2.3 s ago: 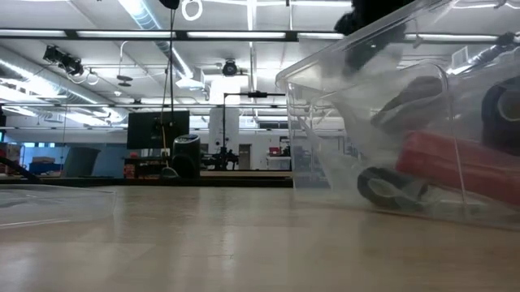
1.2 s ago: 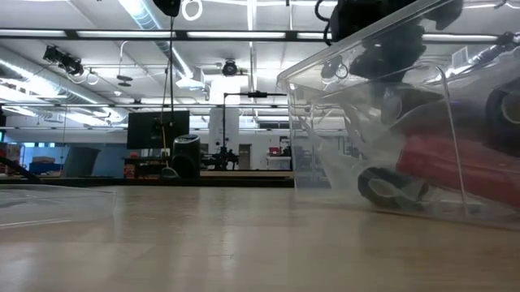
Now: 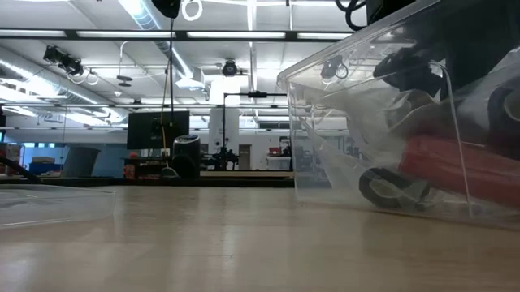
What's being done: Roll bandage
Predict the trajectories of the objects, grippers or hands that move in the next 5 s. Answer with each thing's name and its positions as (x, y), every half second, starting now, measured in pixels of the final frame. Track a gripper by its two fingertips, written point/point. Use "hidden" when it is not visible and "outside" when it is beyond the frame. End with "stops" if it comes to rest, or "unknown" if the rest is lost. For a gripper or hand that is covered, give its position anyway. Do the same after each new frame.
clear plastic bin: (425, 123) (433, 119) (437, 118) (442, 93) (420, 116) (416, 120) (418, 120) (419, 120) (412, 112) (409, 106) (392, 103)
bagged black bandage roll: (394, 190) (430, 192) (444, 193) (461, 145) (415, 184) (407, 191) (406, 191) (408, 191) (440, 194) (450, 191) (424, 183)
bagged red bandage roll: (468, 170) (497, 156) (509, 151) hidden (489, 159) (488, 159) (489, 161) (490, 160) (506, 142) (511, 131) (486, 126)
bagged gray bandage roll: (422, 116) (450, 91) (461, 97) (470, 73) (432, 109) (427, 115) (424, 119) (421, 120) (392, 112) (380, 109) (363, 114)
robot's left gripper: outside outside outside outside (214, 2)/outside (211, 11)/outside (210, 19)/(204, 8) outside (143, 8)/outside (107, 11)/outside (106, 16)/outside
robot's right gripper: (444, 113)/(409, 126) (450, 87)/(446, 90) (461, 24)/(428, 65) (404, 120)/(392, 127) (366, 128)/(364, 129) (406, 47)/(391, 61) (400, 61)/(396, 65) (406, 81)/(408, 84) (367, 100)/(367, 100) (366, 33)/(365, 33) (361, 115)/(361, 116)

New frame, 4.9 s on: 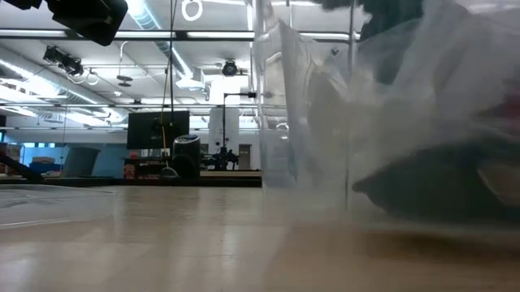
clear plastic bin: (406, 97) (353, 118) (311, 134) (314, 128) (318, 124) (321, 124) (334, 123) (351, 122) stops
clear lid with handle: (20, 204) (20, 204) (20, 204) (20, 204) (47, 203) (81, 200) (91, 198) (91, 198) (92, 198) (98, 160) (117, 71)
bagged black bandage roll: (447, 182) (361, 183) (292, 183) (293, 185) (295, 186) (297, 186) (306, 185) (318, 185) stops
bagged red bandage roll: (510, 118) (420, 148) (348, 172) (353, 172) (357, 171) (360, 171) (374, 172) (392, 174) stops
bagged navy bandage roll: hidden hidden (371, 143) (376, 142) (382, 140) (384, 140) (398, 138) (420, 135) stops
bagged gray bandage roll: (375, 109) (328, 128) (290, 142) (292, 138) (296, 134) (299, 134) (312, 136) (331, 140) stops
robot's left gripper: (106, 16)/outside (113, 22)/(79, 2) (93, 61)/(58, 44) outside outside (107, 158)/(85, 167) (109, 109)/(91, 109) (0, 109)/outside (9, 212)/outside (22, 197)/(21, 198) (93, 30)/(93, 29)
robot's right gripper: (381, 88)/(381, 88) (302, 121)/(302, 121) (270, 108)/(271, 108) (306, 86)/(300, 93) (316, 74)/(308, 80) (285, 39)/(283, 46) (241, 138)/(241, 138) (269, 77)/(269, 82) (283, 25)/(281, 37) (286, 21)/(283, 33) outside

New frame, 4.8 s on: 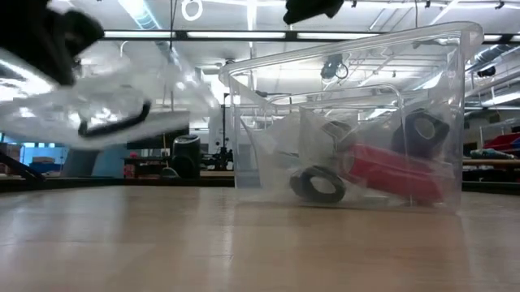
clear lid with handle: (106, 105) (134, 20) (150, 11) (164, 3) (169, 0) (178, 0) (238, 1) (298, 1) (326, 12) (333, 30) (340, 48)
robot's left gripper: (65, 98)/(64, 98) outside outside outside outside outside outside outside outside (171, 15)/(167, 12) (171, 19)/(167, 11)
robot's right gripper: (289, 12)/(286, 23) outside outside outside outside outside outside outside outside (338, 19)/(338, 21) (334, 53)/(334, 55)

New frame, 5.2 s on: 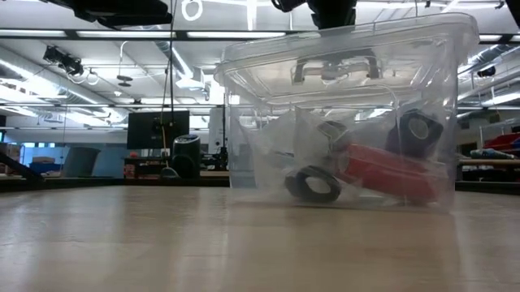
clear plastic bin: (344, 122) (322, 122) (309, 122) (305, 121) (302, 121) (307, 124) (310, 126) (309, 126) (307, 127) (303, 133) (295, 141)
clear lid with handle: (343, 55) (322, 54) (309, 54) (305, 52) (302, 53) (306, 60) (310, 65) (308, 65) (306, 68) (303, 83) (295, 100)
bagged black bandage roll: (313, 185) (293, 185) (280, 185) (277, 185) (276, 186) (282, 185) (287, 185) (285, 185) (284, 185) (285, 184) (280, 182)
bagged red bandage roll: (386, 174) (366, 174) (353, 174) (351, 173) (349, 173) (351, 173) (353, 173) (351, 173) (348, 173) (338, 173) (326, 173)
bagged navy bandage roll: (414, 135) (393, 135) (379, 135) (378, 134) (376, 135) (376, 137) (376, 139) (375, 139) (371, 140) (354, 147) (338, 152)
bagged gray bandage roll: (327, 140) (306, 138) (294, 138) (291, 138) (289, 138) (295, 139) (299, 140) (297, 140) (296, 141) (295, 146) (290, 152)
robot's left gripper: (171, 19)/(167, 11) (172, 18)/(167, 10) (210, 29)/(208, 21) (225, 33)/(224, 30) (216, 64)/(216, 62) (218, 71)/(218, 70) (222, 38)/(223, 37) (232, 80)/(232, 80) (216, 21)/(216, 21) (174, 10)/(174, 10) (173, 60)/(173, 60)
robot's right gripper: (332, 56)/(332, 58) (305, 38)/(308, 56) (333, 20)/(333, 20) (356, 51)/(356, 51) (338, 30)/(338, 30) (364, 84)/(364, 84) (355, 34)/(355, 34) (353, 91)/(353, 91) outside (300, 61)/(300, 61) (271, 90)/(271, 90)

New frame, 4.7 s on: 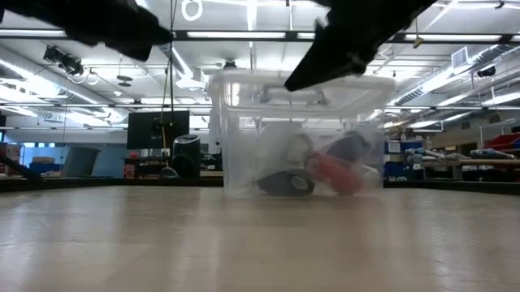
clear plastic bin: (302, 135) (290, 144) (288, 144) (284, 144) (282, 144) (282, 144) (280, 144) (281, 146) (282, 151) stops
clear lid with handle: (301, 88) (290, 108) (288, 108) (284, 108) (282, 107) (282, 105) (280, 105) (281, 108) (282, 118) stops
bagged black bandage roll: (286, 183) (276, 181) (274, 181) stops
bagged red bandage roll: (334, 173) (320, 173) (317, 173) (313, 174) (311, 174) (312, 174) (310, 174) stops
bagged navy bandage roll: (348, 149) (332, 153) (329, 153) (326, 153) (325, 153) (325, 152) (323, 152) (321, 154) (312, 158) stops
bagged gray bandage roll: (295, 148) (286, 154) (284, 154) (281, 154) stops
robot's left gripper: (171, 35)/(171, 35) (175, 55)/(175, 55) (175, 55)/(175, 55) (177, 57)/(177, 57) (177, 57)/(177, 57) (181, 60)/(181, 60) (184, 63)/(184, 63) (195, 72)/(195, 72) (172, 83)/(172, 83) (165, 86)/(165, 86) (130, 84)/(130, 84)
robot's right gripper: (288, 88)/(288, 88) (271, 53)/(271, 53) (291, 97)/(291, 97) (285, 80)/(285, 80) (280, 104)/(280, 104) (283, 102)/(283, 102) (273, 74)/(273, 74) (287, 105)/(287, 105) (295, 83)/(295, 83) (353, 69)/(353, 69) (402, 66)/(402, 66)

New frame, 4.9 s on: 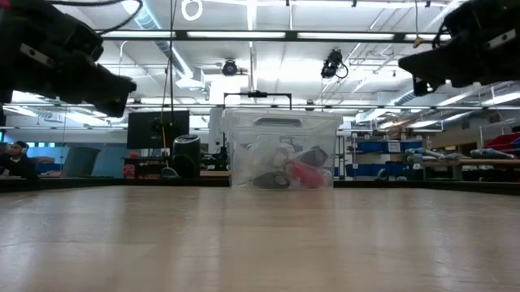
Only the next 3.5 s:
robot's left gripper: (132, 91)/(132, 91) (128, 75)/(128, 75) (132, 75)/(132, 75) (133, 63)/(133, 63) (133, 56)/(133, 55) stops
robot's right gripper: (397, 62)/(397, 62) (406, 75)/(406, 75) (401, 95)/(400, 95) stops

